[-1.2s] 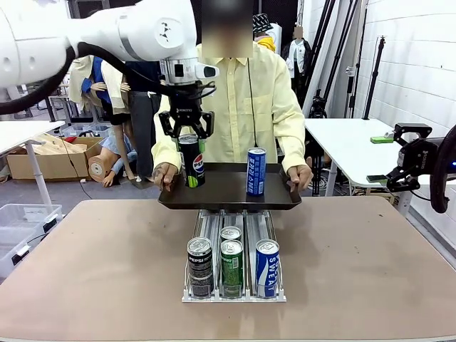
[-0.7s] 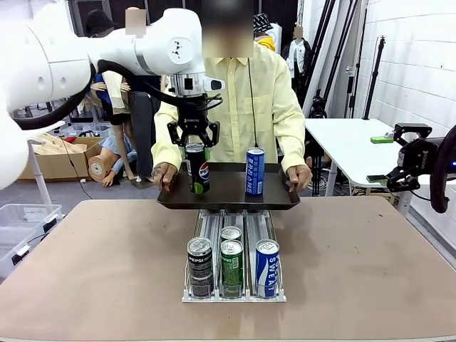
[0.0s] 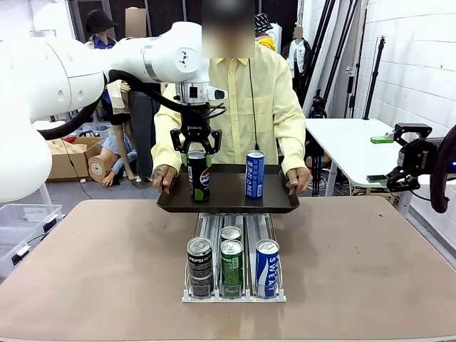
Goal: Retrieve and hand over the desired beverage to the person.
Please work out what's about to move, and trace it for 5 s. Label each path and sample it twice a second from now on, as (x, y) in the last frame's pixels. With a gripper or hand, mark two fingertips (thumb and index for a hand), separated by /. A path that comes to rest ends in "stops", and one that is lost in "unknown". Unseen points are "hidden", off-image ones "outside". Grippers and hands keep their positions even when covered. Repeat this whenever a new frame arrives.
black Pepsi can: (199, 175) (199, 176) (199, 177) (200, 177) (201, 177) (201, 176) (201, 173) (201, 173) (206, 159) (230, 134) (274, 119)
blue Pocari Sweat can: (254, 175) (255, 175) (256, 176) (256, 176) (257, 176) (257, 175) (257, 173) (256, 172) (259, 159) (277, 134) (306, 116)
dark serving tray: (228, 189) (229, 189) (229, 190) (230, 190) (231, 190) (231, 189) (231, 187) (230, 187) (234, 173) (256, 148) (289, 132)
left gripper: (185, 167)/(209, 166) (183, 163)/(211, 163) (182, 159)/(213, 160) (182, 149)/(213, 150) (181, 141)/(213, 143) (180, 139)/(212, 140) (180, 139)/(212, 140) (188, 133)/(220, 131) (169, 105)/(199, 87) (122, 113)/(145, 80) (89, 149)/(103, 114)
hand on the left: (165, 185)/(160, 192) (166, 186)/(161, 192) (167, 186)/(162, 193) (168, 187)/(162, 193) (169, 186)/(162, 193) (169, 185)/(163, 191) (169, 182)/(163, 189) (169, 182)/(163, 189) (175, 169)/(168, 176) (200, 144)/(195, 153) (248, 133)/(245, 140)
hand on the right: (294, 185)/(299, 192) (295, 185)/(299, 193) (295, 186)/(300, 194) (296, 186)/(301, 194) (297, 186)/(301, 193) (297, 185)/(301, 192) (296, 183)/(301, 191) (296, 182)/(301, 190) (297, 169)/(302, 177) (307, 141)/(313, 148) (321, 120)/(326, 128)

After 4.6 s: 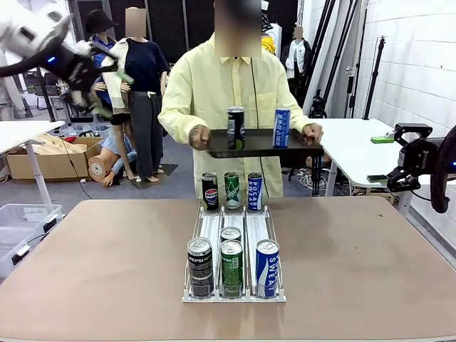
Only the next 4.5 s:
black Pepsi can: (236, 128) (282, 118) (315, 114) (336, 114) (351, 118) (370, 126) (378, 132) stops
blue Pocari Sweat can: (281, 128) (310, 115) (326, 109) (332, 109) (340, 112) (356, 121) (364, 126) stops
dark serving tray: (261, 143) (294, 131) (316, 126) (329, 124) (344, 128) (358, 135) (364, 139) stops
left gripper: (111, 116)/(133, 81) (90, 152)/(102, 118) (92, 169)/(96, 137) (87, 180)/(83, 147) (89, 185)/(85, 152) stops
hand on the left: (206, 139)/(202, 148) (257, 132)/(254, 139) (302, 128)/(297, 135) (335, 127)/(330, 134) (356, 130)/(351, 137) (376, 138)/(373, 144) (384, 145)/(379, 151) (377, 146)/(373, 153) (362, 146)/(359, 155) (357, 147)/(354, 155)
hand on the right: (309, 135)/(316, 142) (322, 119)/(328, 125) (328, 112)/(332, 116) (326, 108)/(329, 113) (335, 113)/(337, 117) (351, 120)/(353, 124) outside outside (336, 121)/(334, 129) (333, 120)/(331, 130)

